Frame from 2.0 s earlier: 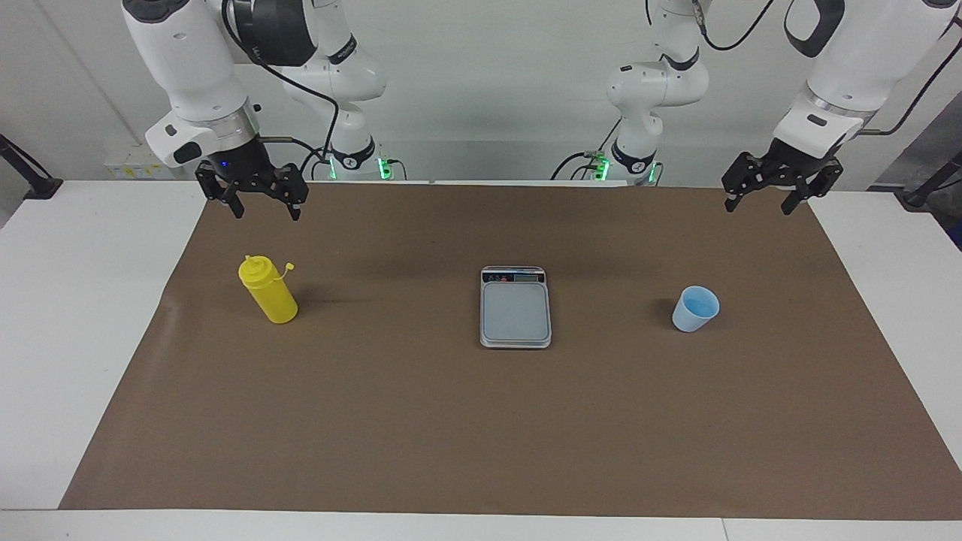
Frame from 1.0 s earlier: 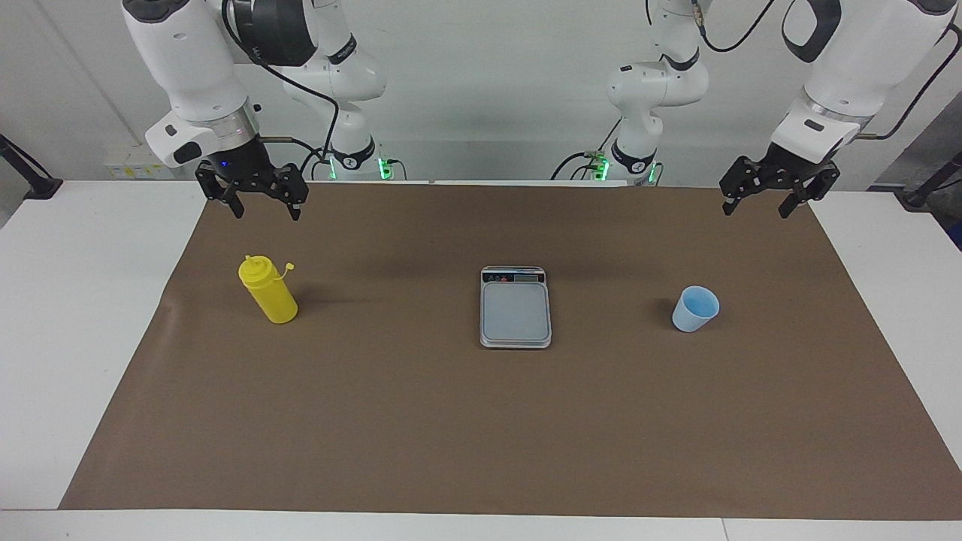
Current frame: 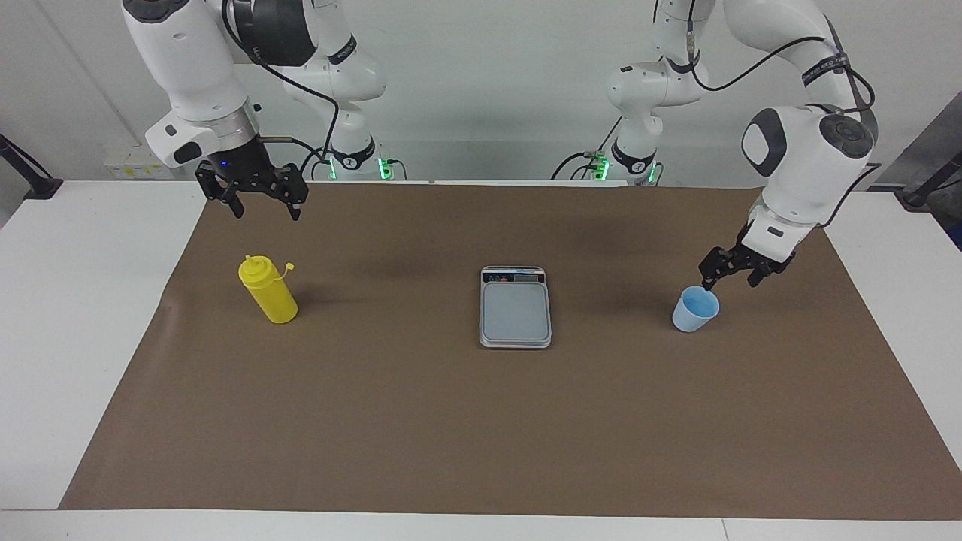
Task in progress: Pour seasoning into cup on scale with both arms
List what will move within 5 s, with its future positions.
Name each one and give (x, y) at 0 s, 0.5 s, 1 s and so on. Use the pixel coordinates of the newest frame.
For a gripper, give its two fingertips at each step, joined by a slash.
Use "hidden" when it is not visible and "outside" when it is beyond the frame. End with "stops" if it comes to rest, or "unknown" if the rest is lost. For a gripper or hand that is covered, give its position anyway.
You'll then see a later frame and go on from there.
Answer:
blue plastic cup: (694, 308) (694, 308) (694, 308) (694, 308) (697, 306) (686, 297) (617, 284) (549, 286) (517, 298) (515, 304) (514, 307)
robot's left gripper: (710, 287)/(752, 283) (706, 302)/(744, 296) (699, 305)/(736, 299) (695, 311)/(729, 306) (709, 312)/(713, 312) (714, 296)/(716, 296) (621, 285)/(623, 285) (563, 286)/(564, 285) (532, 302)/(533, 301) stops

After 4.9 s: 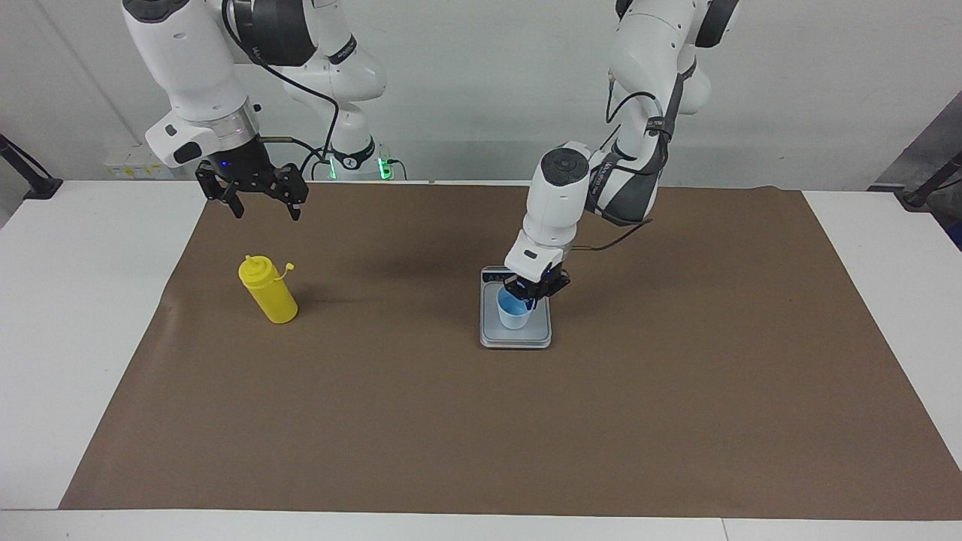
robot's left gripper: (529, 309)/(531, 308) (529, 308)/(531, 308) (526, 309)/(535, 307) (536, 305)/(577, 298) (624, 285)/(670, 279) (706, 261)/(756, 260) (732, 220)/(787, 221) (731, 218)/(784, 220) (728, 217)/(780, 220) (730, 216)/(782, 219) (734, 213)/(787, 215)
robot's right gripper: (242, 214)/(294, 216) (242, 214)/(294, 216) (242, 214)/(294, 216) (242, 214)/(294, 216) (241, 213)/(294, 216) (206, 216)/(257, 222) (182, 234)/(220, 253) (182, 273)/(200, 301) (211, 277)/(217, 308) (237, 286)/(237, 317) (259, 284)/(255, 317)

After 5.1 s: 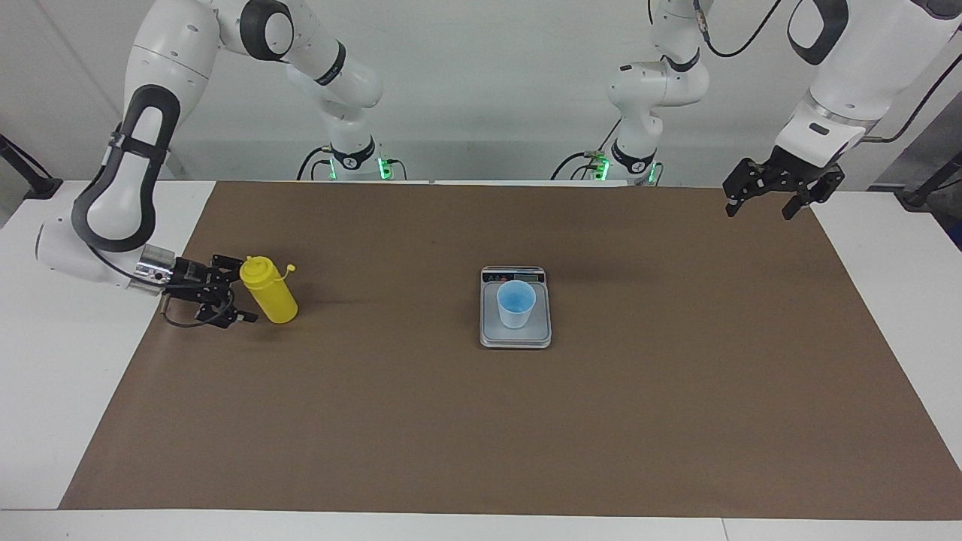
yellow squeeze bottle: (269, 290) (271, 290) (269, 293) (293, 310) (337, 327) (383, 329) (412, 331) (424, 337) (440, 343) (466, 342) (474, 342)
robot's right gripper: (261, 283)/(256, 317) (276, 276)/(270, 312) (277, 285)/(271, 310) (299, 302)/(289, 325) (340, 324)/(328, 346) (384, 324)/(379, 345) (411, 327)/(411, 345) (418, 336)/(423, 350) (439, 342)/(451, 353) (459, 343)/(477, 351) (466, 340)/(486, 348)

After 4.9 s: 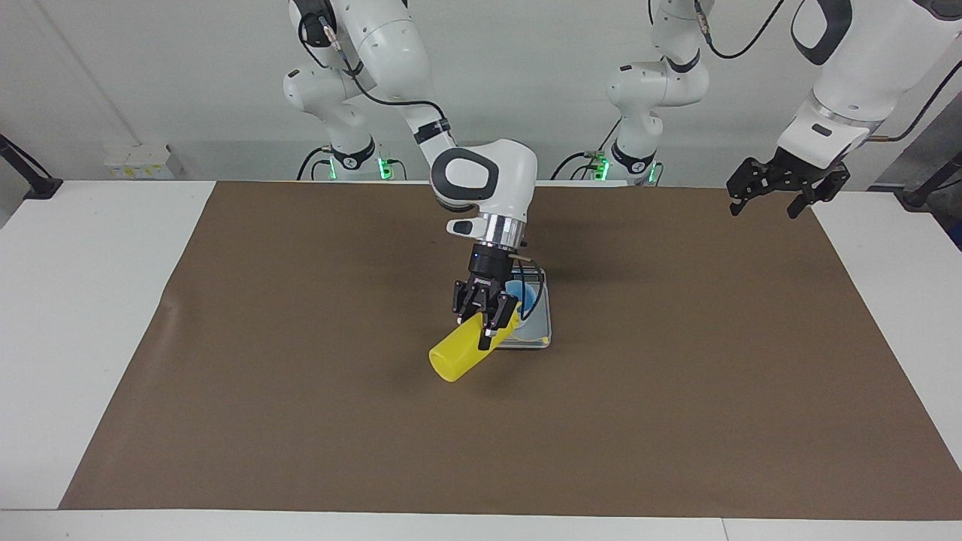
yellow squeeze bottle: (473, 341) (475, 343) (480, 341) (482, 339) (468, 334) (430, 332) (393, 335) (366, 327) (338, 315) (308, 300) (284, 281)
robot's right gripper: (464, 341)/(482, 349) (464, 341)/(486, 348) (473, 339)/(497, 343) (473, 339)/(498, 343) (457, 332)/(479, 337) (424, 330)/(430, 342) (392, 334)/(388, 352) (361, 321)/(364, 342) (341, 311)/(347, 332) (310, 294)/(314, 315) (283, 277)/(286, 297)

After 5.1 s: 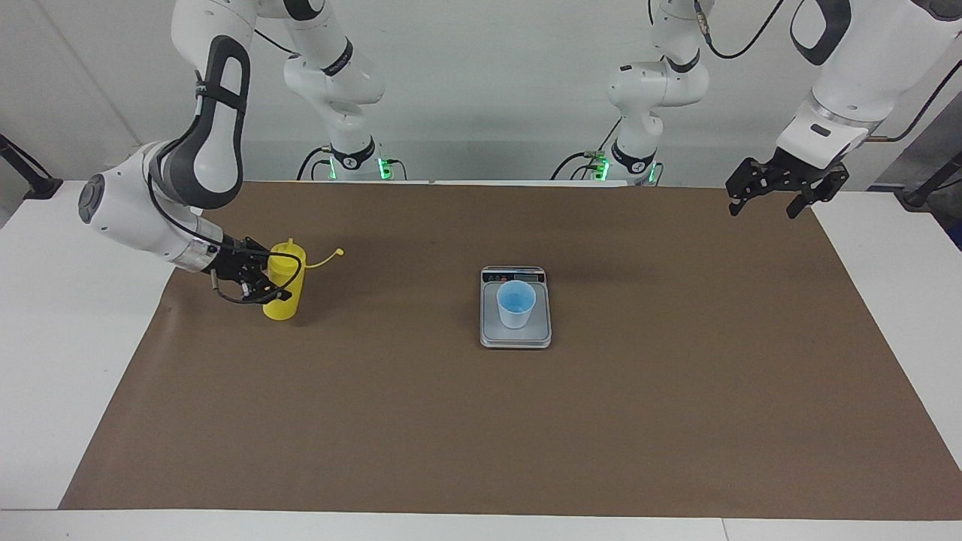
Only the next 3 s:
yellow squeeze bottle: (284, 280) (280, 281) (268, 290) stops
robot's right gripper: (284, 276)/(288, 296) (282, 278)/(283, 296) (266, 279)/(265, 311) (228, 280)/(235, 305) (193, 275)/(212, 296) (223, 254)/(261, 268) (256, 238)/(301, 244)

